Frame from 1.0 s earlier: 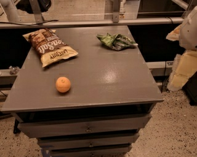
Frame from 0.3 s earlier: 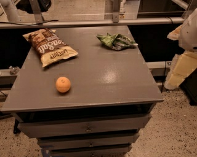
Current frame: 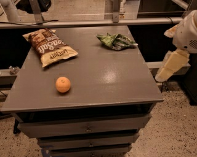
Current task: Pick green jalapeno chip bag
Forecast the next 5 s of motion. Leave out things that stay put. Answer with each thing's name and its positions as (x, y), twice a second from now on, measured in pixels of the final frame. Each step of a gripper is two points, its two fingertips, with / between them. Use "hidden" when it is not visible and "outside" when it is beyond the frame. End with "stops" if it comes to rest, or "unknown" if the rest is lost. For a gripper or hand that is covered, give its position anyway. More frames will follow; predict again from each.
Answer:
green jalapeno chip bag: (117, 42) (117, 42) (117, 42) (117, 42) (117, 42) (117, 41) (116, 39) (117, 39) (119, 36) (122, 34) (124, 33)
robot gripper with tan fingers: (159, 80)/(165, 34) (146, 67)/(156, 29) (135, 58)/(145, 28) (126, 53)/(137, 28) (119, 48)/(131, 25) (115, 44)/(123, 30) (115, 39)/(119, 32) (118, 36)/(121, 32) (120, 32)/(123, 29) (124, 30)/(126, 27) (128, 28)/(130, 24)

